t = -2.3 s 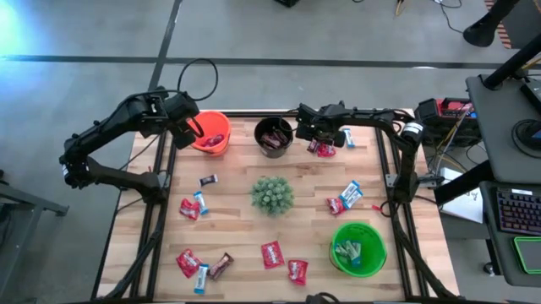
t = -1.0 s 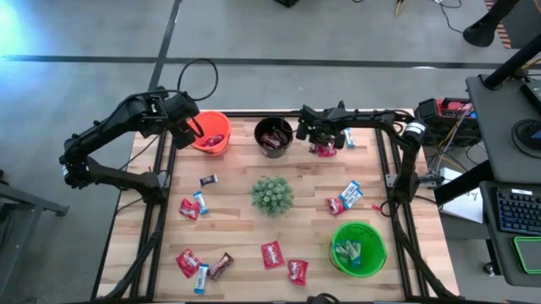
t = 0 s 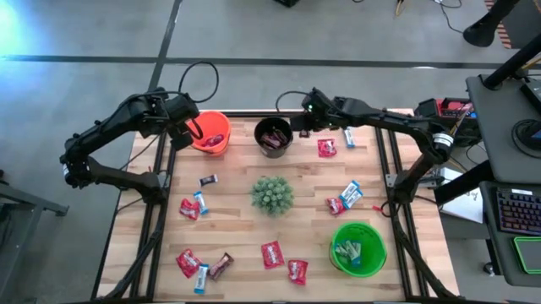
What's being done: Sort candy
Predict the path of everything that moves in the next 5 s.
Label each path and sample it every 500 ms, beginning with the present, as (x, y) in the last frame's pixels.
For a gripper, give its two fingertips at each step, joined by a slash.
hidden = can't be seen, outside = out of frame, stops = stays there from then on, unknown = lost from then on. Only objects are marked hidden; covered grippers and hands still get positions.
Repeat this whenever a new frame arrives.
brown candy bar: (306, 127) (287, 116) (282, 118) (278, 119) (275, 114) (274, 112) (274, 116) (271, 111) (274, 106) stops
robot's left gripper: (174, 113)/(179, 122) (174, 112)/(179, 121) (175, 117)/(180, 126) (178, 121)/(183, 130) stops
robot's right gripper: (302, 124)/(302, 124) (286, 116)/(286, 116) (278, 120)/(279, 120) (275, 122)/(276, 121) (274, 118)/(275, 117) (270, 112)/(271, 111) (273, 116)/(273, 116) (269, 113)/(270, 112) (272, 108)/(273, 107) (275, 104)/(276, 103) (275, 104)/(276, 103)

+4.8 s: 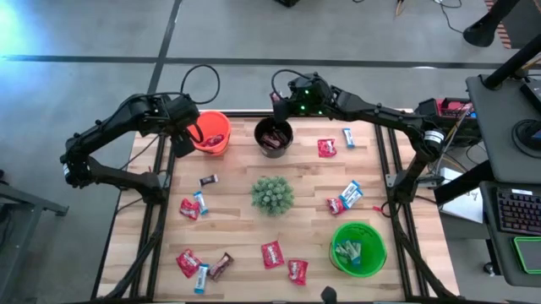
brown candy bar: (276, 102) (276, 103) (280, 103) (281, 103) (281, 103) (281, 103) (280, 103) (279, 104) (275, 116) (272, 129) (271, 135)
robot's right gripper: (275, 104)/(276, 103) (275, 104)/(276, 103) (278, 107)/(279, 106) (279, 105)/(280, 104) (279, 105)/(280, 104) (279, 105)/(280, 104) (279, 105)/(280, 104) (278, 104)/(279, 103) (275, 110)/(276, 109) (271, 117)/(276, 113) (283, 123)/(288, 118)

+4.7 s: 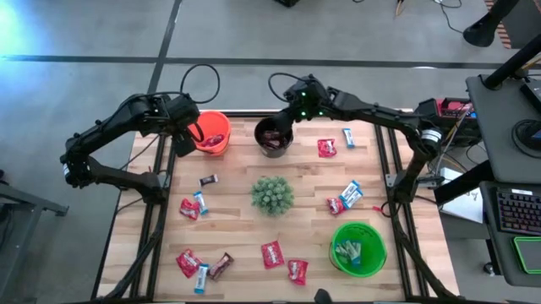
robot's left gripper: (180, 123)/(185, 132) (184, 140)/(189, 148) (184, 155)/(187, 163) (199, 171)/(201, 179) (204, 176)/(207, 183) stops
robot's right gripper: (272, 118)/(278, 114) (293, 123)/(298, 118) (308, 126)/(313, 121) (310, 129)/(315, 123) (310, 129)/(315, 123) (310, 129)/(315, 123) (310, 129)/(315, 124) (310, 129)/(315, 124) stops

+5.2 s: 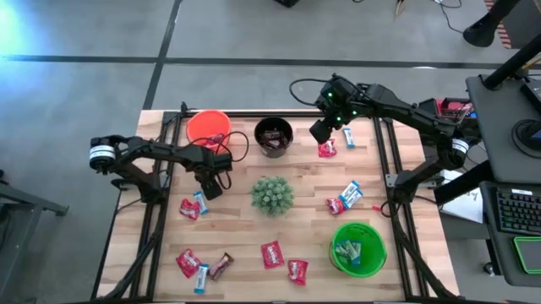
robot's left gripper: (204, 178)/(208, 185) (207, 179)/(209, 183) (208, 183)/(208, 183) (213, 186)/(213, 186) (236, 164)/(236, 164) (253, 127)/(253, 127) (266, 124)/(266, 124) (271, 125)/(271, 128) (269, 120)/(270, 127) (264, 106)/(264, 113) (256, 101)/(256, 109)
robot's right gripper: (313, 132)/(318, 127) (316, 136)/(321, 131) (318, 137)/(324, 133) (318, 137)/(324, 133) (317, 137)/(323, 132) (315, 135)/(321, 131) (311, 131)/(318, 127) (311, 130)/(319, 127) (314, 134)/(321, 132) (321, 155)/(329, 153) (337, 173)/(343, 168)

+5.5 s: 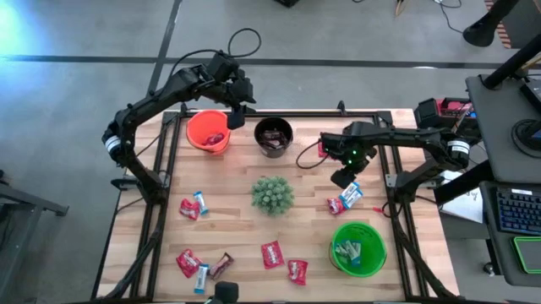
robot's left gripper: (255, 104)/(255, 111) (254, 104)/(254, 112) (253, 105)/(253, 112) (248, 110)/(247, 117) stops
robot's right gripper: (350, 181)/(356, 175) (346, 181)/(355, 179) (345, 178)/(354, 179) (348, 185)/(357, 189) (341, 182)/(349, 187) (342, 182)/(349, 188) (342, 188)/(350, 193) (345, 190)/(353, 196) (343, 190)/(350, 196) stops

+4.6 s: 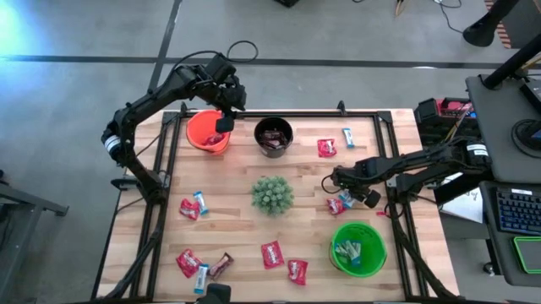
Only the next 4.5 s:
blue and white candy bar: (349, 191) (348, 190) (343, 188) (337, 183) (347, 191) (360, 217) (352, 230) (358, 243) (355, 249) (354, 252)
robot's left gripper: (244, 111)/(243, 118) (244, 111)/(243, 118) (243, 111)/(243, 118) (238, 114)/(238, 121) (234, 116)/(235, 123) (221, 119)/(222, 125) (209, 118)/(211, 125) (202, 122)/(204, 128) (197, 127)/(201, 133) (196, 126)/(201, 135)
robot's right gripper: (344, 190)/(351, 195) (343, 191)/(347, 194) (339, 190)/(340, 191) (331, 186)/(332, 187) (343, 187)/(344, 186) (356, 216)/(357, 216) (353, 239)/(354, 239) (362, 253)/(364, 252) (360, 256)/(366, 250) (344, 215)/(351, 210)

